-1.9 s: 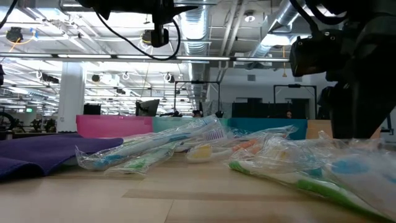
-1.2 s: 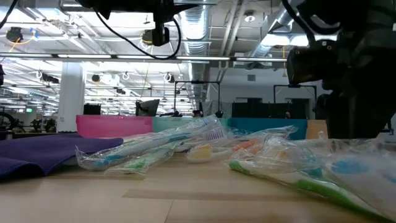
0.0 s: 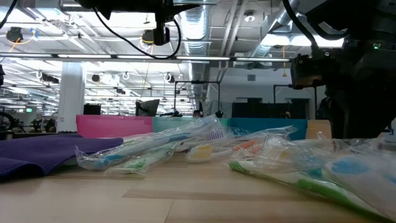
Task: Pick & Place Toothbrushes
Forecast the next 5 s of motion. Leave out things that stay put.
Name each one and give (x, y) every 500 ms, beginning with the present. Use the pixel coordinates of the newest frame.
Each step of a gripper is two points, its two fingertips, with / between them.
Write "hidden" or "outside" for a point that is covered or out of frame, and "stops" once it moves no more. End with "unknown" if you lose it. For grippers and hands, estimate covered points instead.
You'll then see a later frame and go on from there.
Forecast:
wrapped green toothbrush: (354, 151) (354, 151) (353, 146) (340, 116) (330, 74) (322, 64) (317, 77) (317, 105) (321, 121) hidden hidden
robot's left gripper: (199, 4)/outside (199, 4)/outside outside outside outside outside outside outside outside stops
robot's right gripper: (350, 170)/(341, 169) (349, 170)/(348, 170) (349, 157)/(349, 157) (333, 118)/(333, 118) (313, 77)/(313, 78) (296, 58)/(296, 58) (309, 81)/(309, 81) (308, 110)/(308, 110) (311, 123)/(311, 123) (323, 134)/(323, 134) (324, 139)/(329, 137)

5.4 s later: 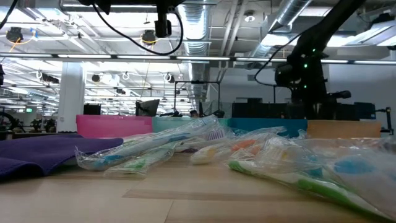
robot's right gripper: (316, 129)/(326, 126) (298, 97)/(309, 99) (286, 47)/(293, 55) (270, 1)/(273, 17) outside/(276, 7) (272, 8)/(268, 35) (294, 77)/(280, 87) (280, 125)/(263, 127) (269, 118)/(244, 120) (275, 123)/(247, 125) (281, 140)/(259, 143)

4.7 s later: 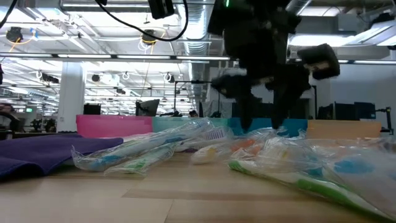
wrapped orange toothbrush: (239, 146) (249, 149) (250, 149) (251, 149) (250, 140) (249, 130) (240, 131) (245, 149) stops
robot's right gripper: (276, 130)/(249, 132) (279, 140)/(261, 142) (281, 146)/(265, 149) (281, 148)/(264, 151) (287, 150)/(286, 150) (267, 124)/(267, 124) (255, 124)/(255, 124) (264, 145)/(264, 145) (262, 142)/(259, 143) (274, 138)/(253, 150) (283, 150)/(263, 159)

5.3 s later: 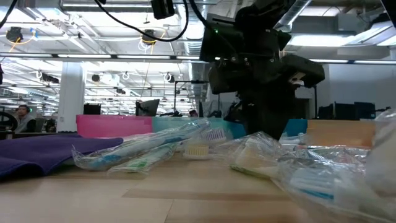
wrapped orange toothbrush: (243, 149) (240, 131) (240, 117) (245, 109) (250, 100) (262, 116) hidden hidden hidden hidden hidden
wrapped blue toothbrush: (144, 145) (141, 140) (137, 138) (130, 143) (123, 147) stops
wrapped purple toothbrush: (183, 140) (179, 131) (178, 128) (181, 133) (184, 139) stops
robot's right gripper: (272, 155)/(262, 158) (254, 156)/(253, 156) (240, 90)/(240, 91) (227, 68)/(228, 69) (252, 99)/(253, 99) (257, 125)/(258, 125) (265, 130)/(266, 130) (265, 130)/(269, 130) (255, 124)/(267, 124) (235, 68)/(243, 72) (223, 24)/(229, 33)

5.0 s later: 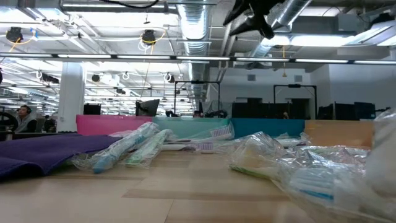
robot's left gripper: outside (121, 3)/outside (111, 85)/(109, 81) (121, 73)/(119, 68) (126, 56)/(125, 51) (127, 56)/(126, 50) (127, 56)/(126, 50) (90, 52)/(86, 45) (117, 39)/(114, 32) (136, 36)/(135, 29) (172, 31)/(174, 24)
robot's right gripper: (223, 24)/(229, 33) outside outside outside outside outside outside outside outside outside outside

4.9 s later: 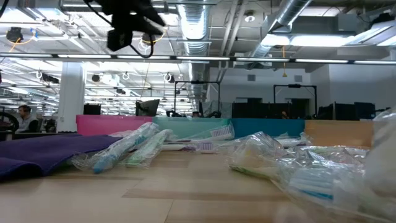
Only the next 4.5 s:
robot's left gripper: (162, 34)/(164, 27) (190, 37)/(193, 29) (213, 17)/(216, 9) (220, 41)/(222, 34) (187, 81)/(186, 77) (188, 119)/(187, 117) (192, 124)/(190, 123) (189, 138)/(188, 138) (177, 148)/(175, 150) (177, 149)/(176, 150)

